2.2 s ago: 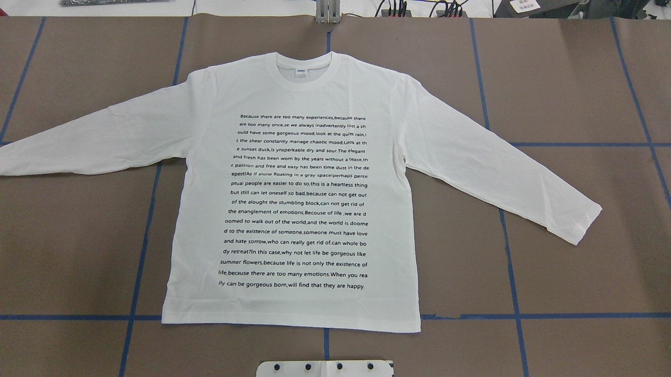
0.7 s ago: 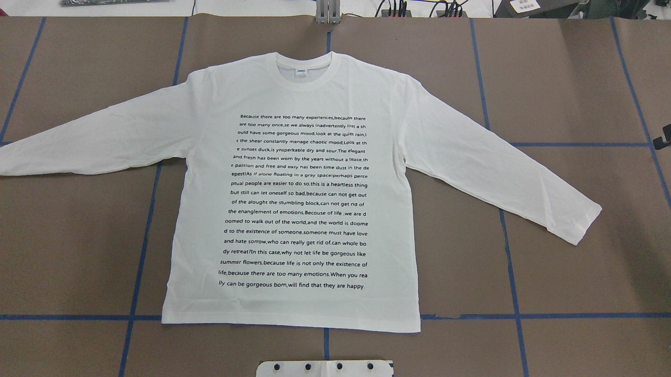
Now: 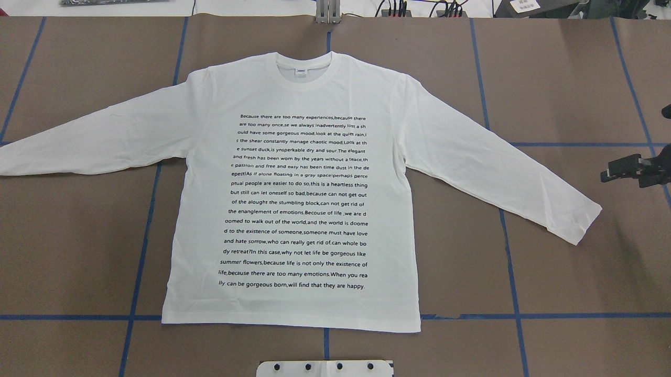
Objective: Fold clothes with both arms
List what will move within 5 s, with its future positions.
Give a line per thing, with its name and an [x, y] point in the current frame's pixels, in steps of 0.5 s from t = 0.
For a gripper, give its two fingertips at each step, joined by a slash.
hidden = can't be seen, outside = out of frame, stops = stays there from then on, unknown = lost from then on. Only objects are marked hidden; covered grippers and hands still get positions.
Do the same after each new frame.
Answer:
white printed long-sleeve shirt: [295, 185] [295, 185] [295, 185] [295, 185] [295, 185] [295, 185] [293, 184] [288, 183] [280, 182] [276, 184] [274, 187]
robot's right gripper: [589, 186]/[625, 190] [568, 207]/[604, 209] [576, 217]/[612, 219] [578, 221]/[604, 222] [575, 220]/[593, 220] [582, 214]/[583, 214] [576, 174]/[577, 174] [507, 89]/[508, 89] [401, 26]/[402, 26] [278, 38]/[279, 38] [259, 86]/[260, 85]

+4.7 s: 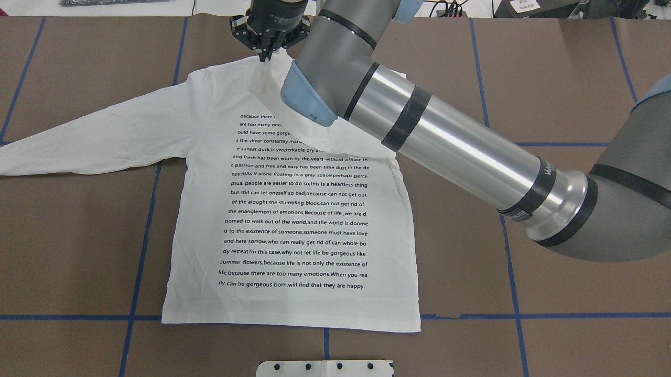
robot's right gripper: [262, 64]/[264, 64] [251, 102]/[252, 102] [236, 111]/[238, 111] [220, 110]/[221, 110] [212, 114]/[213, 114] [221, 120]/[222, 119] [211, 120]/[212, 120] [167, 111]/[201, 108] [174, 105]/[220, 106] [299, 91]/[344, 93] [449, 85]/[493, 79]

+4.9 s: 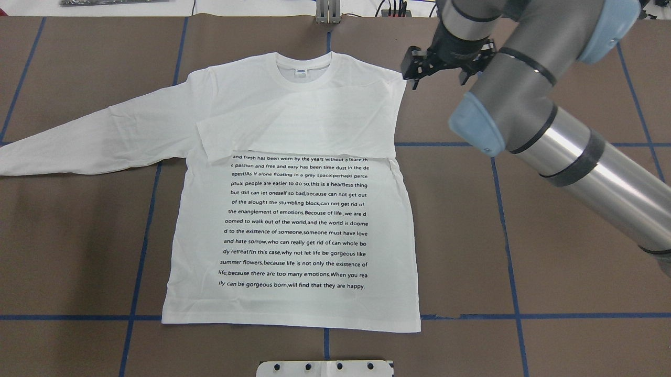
white printed long-sleeve shirt: [274, 187] [274, 187] [274, 187] [274, 187] [274, 187] [274, 187] [274, 187] [274, 187] [277, 188] [281, 189] [291, 193]
robot's left gripper: outside outside outside/[3, 161] outside/[5, 159] outside/[3, 162] outside/[7, 163] outside/[7, 164] [3, 163]/[4, 163] [33, 147]/[34, 147] [92, 86]/[93, 85] [205, 55]/[206, 54]
robot's right gripper: [416, 87]/[461, 82] [528, 90]/[571, 83] [544, 97]/[587, 89] [546, 97]/[589, 90] [545, 97]/[588, 90] [546, 97]/[589, 89] [546, 97]/[589, 89] [547, 97]/[590, 89] [558, 99]/[602, 92] [573, 111]/[617, 104] [579, 119]/[623, 113]

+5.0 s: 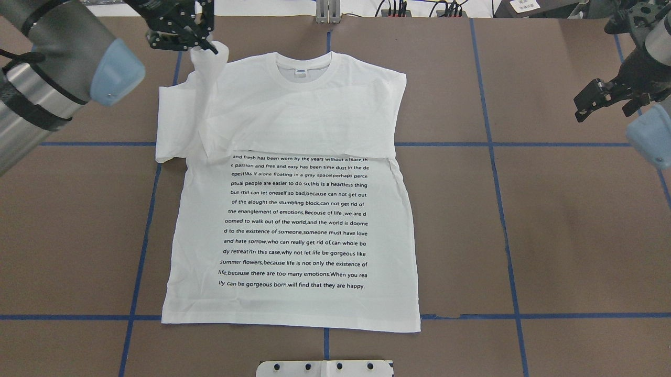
robot's left gripper: [210, 54]/[211, 54] [312, 53]/[313, 52] [344, 94]/[345, 93] [380, 133]/[381, 133] [381, 154]/[410, 130] [356, 159]/[390, 135] [280, 172]/[318, 155] [207, 191]/[247, 183] [176, 204]/[217, 199] stops
robot's right gripper: [579, 119]/[623, 113] [582, 123]/[626, 117] [583, 125]/[627, 120] [583, 125]/[627, 120] [582, 129]/[626, 124] [561, 138]/[604, 134] [489, 181]/[534, 181] [436, 241]/[481, 245] [409, 296]/[454, 301] [391, 316]/[435, 320] [395, 316]/[433, 320]

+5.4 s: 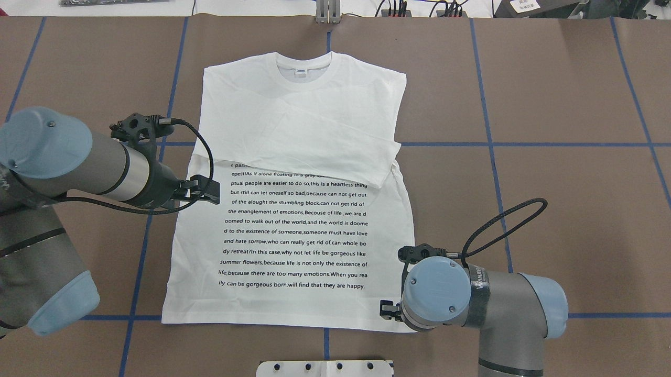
robot's left gripper: [176, 204]/[217, 199] [176, 203]/[217, 198] [177, 202]/[218, 197] [177, 202]/[218, 197] [176, 203]/[218, 198] [172, 226]/[213, 218] [159, 273]/[199, 263] [156, 309]/[195, 299] [156, 315]/[190, 306] [161, 316]/[189, 309] [167, 318]/[191, 311]
robot's right gripper: [398, 317]/[431, 320] [404, 320]/[423, 322] [406, 324]/[426, 326] [407, 325]/[424, 327] [412, 326]/[413, 326] [405, 316]/[407, 316] [406, 301]/[407, 301] [406, 297]/[408, 297] stops

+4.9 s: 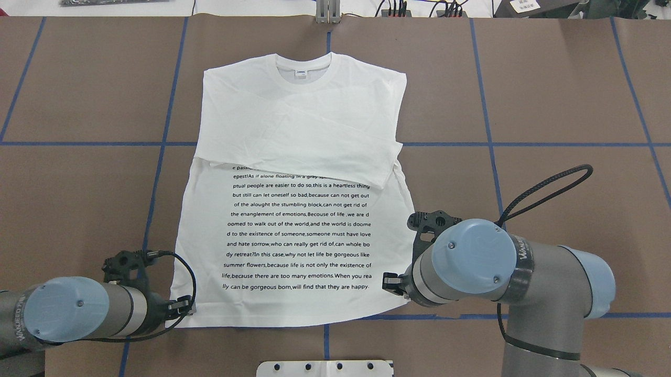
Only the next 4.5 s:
white printed long-sleeve shirt: [299, 197] [299, 197] [299, 197] [300, 202] [306, 219] [312, 237] [315, 243] [311, 223] [307, 202] [303, 182]
robot's left gripper: [166, 318]/[191, 311] [170, 317]/[190, 312] [179, 316]/[186, 314] [184, 319]/[186, 319] [188, 332]/[190, 332] [186, 349]/[188, 348] outside [176, 346]/[178, 346] [185, 245]/[188, 245] [165, 177]/[167, 177]
robot's right gripper: [407, 294]/[409, 294] [407, 293]/[409, 293] [408, 291]/[410, 291] [411, 286]/[413, 286] [437, 287]/[438, 287] [467, 311]/[469, 311] [487, 340]/[488, 341] [463, 290]/[465, 290] [471, 205]/[473, 205] [457, 150]/[459, 150]

